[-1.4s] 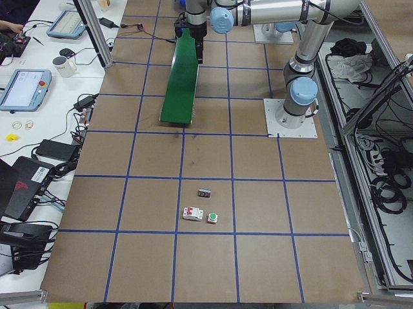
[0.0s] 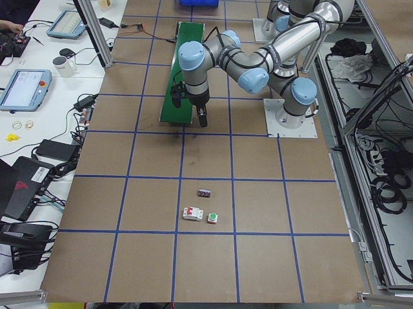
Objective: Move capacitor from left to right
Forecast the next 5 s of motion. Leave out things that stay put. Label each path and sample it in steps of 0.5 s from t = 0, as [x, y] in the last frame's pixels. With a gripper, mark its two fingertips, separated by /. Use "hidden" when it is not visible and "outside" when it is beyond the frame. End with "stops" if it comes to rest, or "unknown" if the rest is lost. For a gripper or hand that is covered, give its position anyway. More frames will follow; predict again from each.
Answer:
small dark capacitor: [205, 193] [205, 193] [205, 193] [205, 193] [205, 193] [205, 193] [198, 178] [179, 133] [174, 115] [174, 107] [176, 107]
robot's left gripper: [205, 127]/[202, 110] [206, 149]/[204, 131] [206, 180]/[205, 161] [206, 196]/[206, 177] [206, 199]/[207, 182] [207, 196]/[208, 187] [205, 188]/[206, 181] [181, 141]/[183, 135] [172, 110]/[174, 105] [177, 111]/[178, 106] [179, 113]/[180, 108]

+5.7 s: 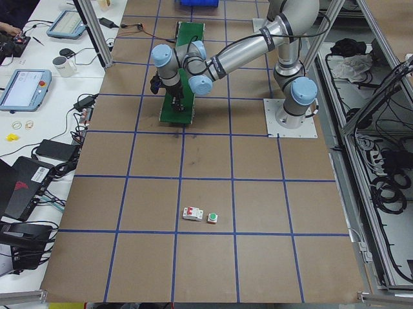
small dark capacitor: [178, 108] [179, 101] [180, 94] [181, 89] [182, 84] [183, 80] [184, 75] [184, 69] [185, 63] hidden hidden
robot's left gripper: [182, 110]/[183, 98] [190, 104]/[192, 90] [192, 96]/[195, 83] [202, 87]/[202, 73] stops
robot's right gripper: outside outside outside outside [190, 13]/[190, 4] [188, 22]/[188, 14] [189, 24]/[189, 16] [191, 29]/[191, 21] [190, 30]/[191, 22] [191, 33]/[192, 25] [190, 34]/[192, 27]

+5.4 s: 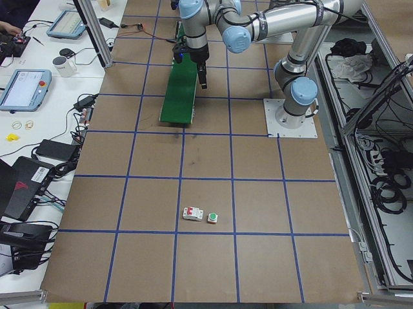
robot's right gripper: [190, 35]/[191, 28] [189, 36]/[191, 29] [189, 37]/[192, 30] [191, 38]/[192, 31] [192, 34]/[192, 31] [184, 8]/[184, 5] outside outside outside outside outside

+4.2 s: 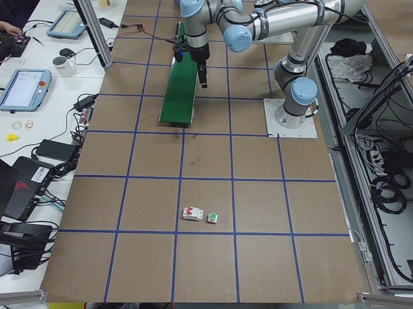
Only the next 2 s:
robot's left gripper: [205, 88]/[204, 75] [205, 87]/[205, 74] [205, 83]/[203, 69] [206, 79]/[203, 66] [207, 78]/[204, 65]

